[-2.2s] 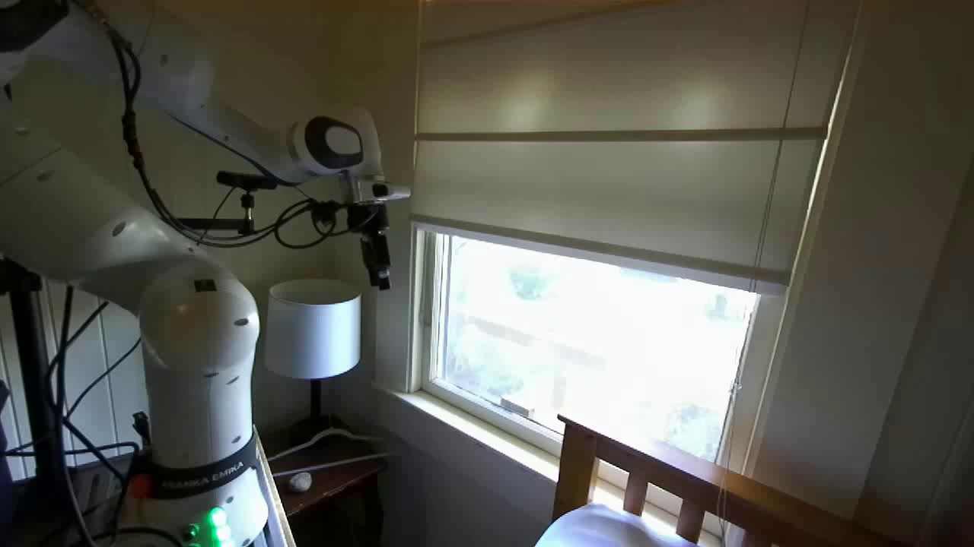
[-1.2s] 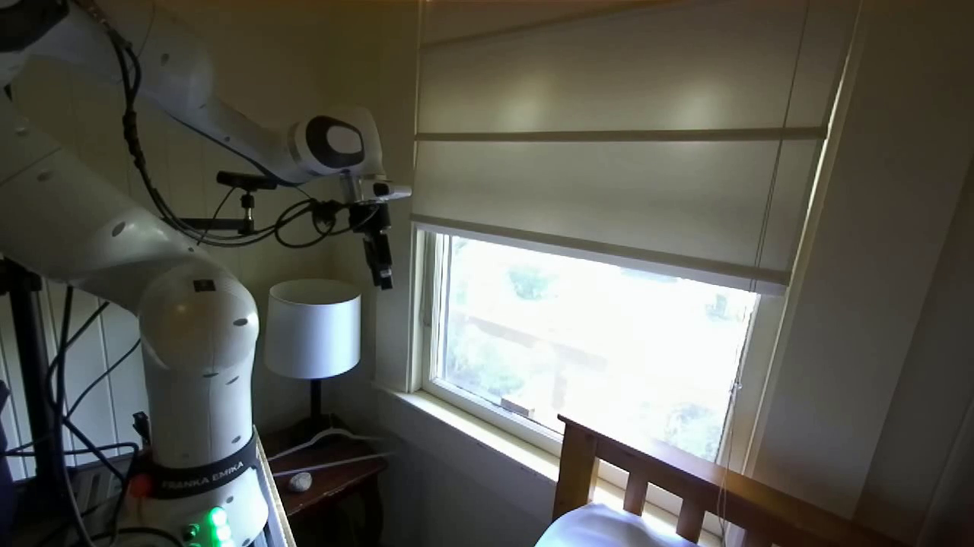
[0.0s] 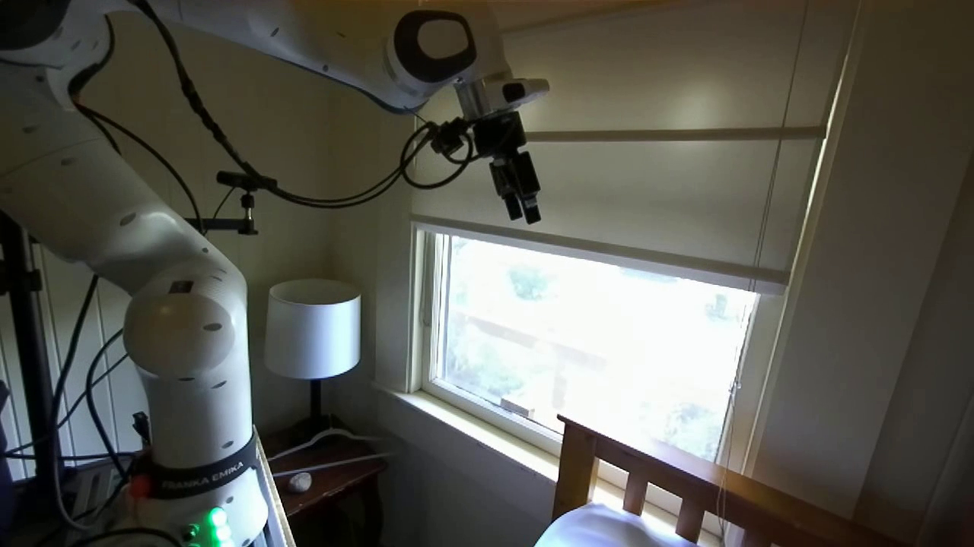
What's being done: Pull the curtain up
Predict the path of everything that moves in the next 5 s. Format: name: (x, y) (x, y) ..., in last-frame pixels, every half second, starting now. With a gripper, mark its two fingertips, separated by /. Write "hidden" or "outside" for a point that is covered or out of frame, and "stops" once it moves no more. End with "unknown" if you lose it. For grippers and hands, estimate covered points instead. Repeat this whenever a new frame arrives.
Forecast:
gripper: (535, 222)/(519, 219) (540, 217)/(521, 216) (620, 176)/(580, 182) (680, 97)/(628, 107) (697, 104)/(644, 116) (806, 91)/(737, 117) (820, 102)/(753, 124) (826, 156)/(756, 164) (831, 166)/(761, 171) (799, 169)/(735, 166) (799, 169)/(735, 166)

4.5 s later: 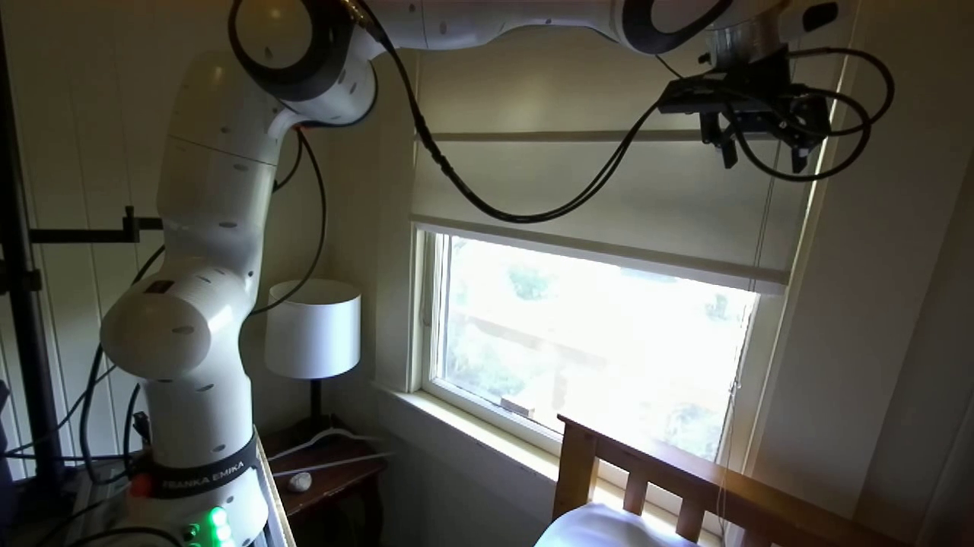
thin pull cord: (756, 273) (756, 273) (756, 273) (756, 273) (756, 273) (756, 273) (755, 273) (763, 273) (760, 273) (742, 273) (724, 273)
gripper: (799, 169)/(735, 166) (799, 169)/(735, 166) (787, 171)/(725, 168) (800, 171)/(735, 171) (811, 172)/(746, 172) (806, 180)/(763, 179) (782, 174)/(775, 174) (788, 175)/(787, 175) (791, 185)/(790, 185) (766, 208)/(765, 207) (746, 235)/(745, 234)

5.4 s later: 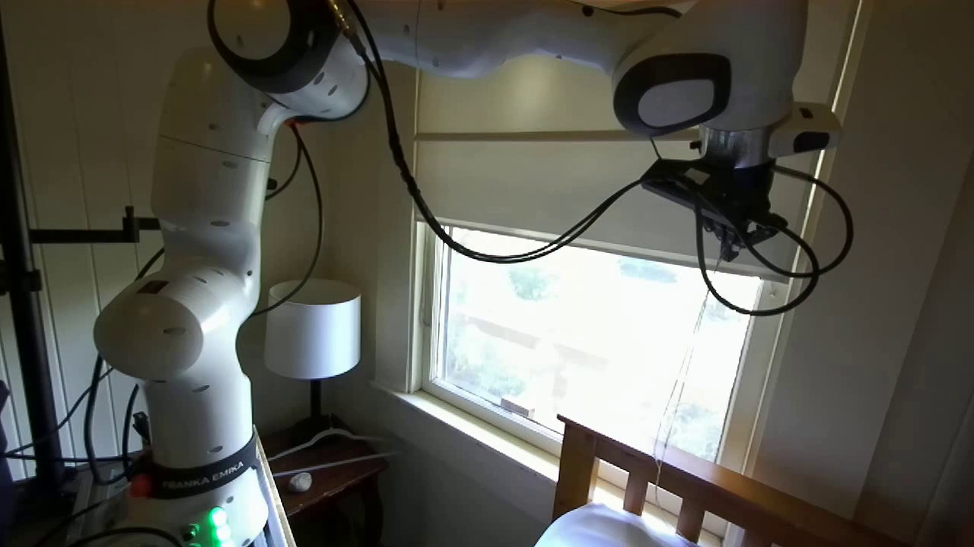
thin pull cord: (714, 273) (709, 273) (719, 276) (730, 279) (741, 281) (734, 281) (730, 281) stops
gripper: (730, 259)/(729, 259) (721, 269)/(720, 268) (715, 264)/(714, 264) (730, 273)/(729, 273) (755, 279)/(754, 278) (749, 278)/(749, 277) (742, 276)/(741, 275) (741, 273)/(741, 272) (752, 274)/(752, 273) (745, 272)/(745, 272) (763, 275)/(763, 274)

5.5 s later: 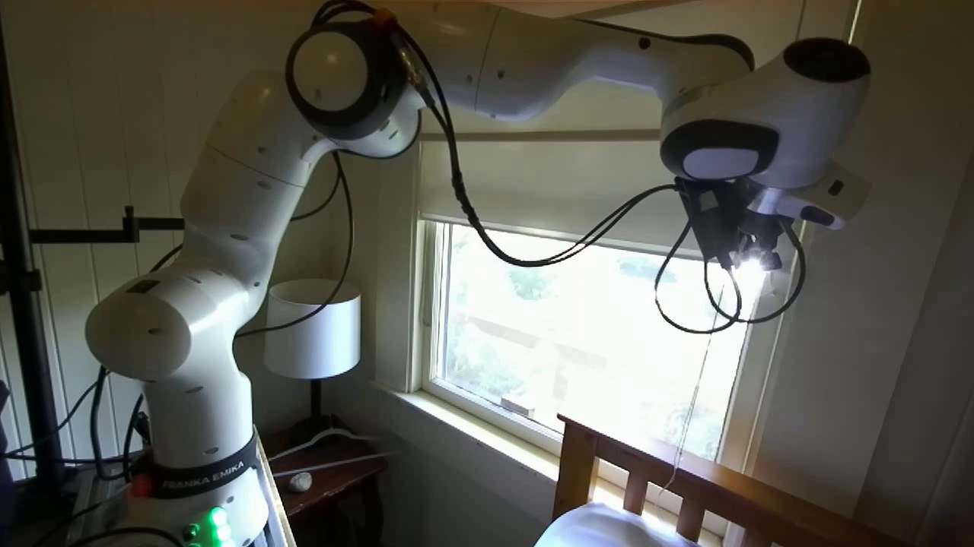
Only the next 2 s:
thin pull cord: (723, 280) (709, 275) (700, 273) (702, 273) (734, 273)
gripper: (740, 270)/(740, 270) (723, 252)/(723, 252) (714, 232)/(713, 232) (710, 228)/(707, 228) (728, 239)/(693, 232)

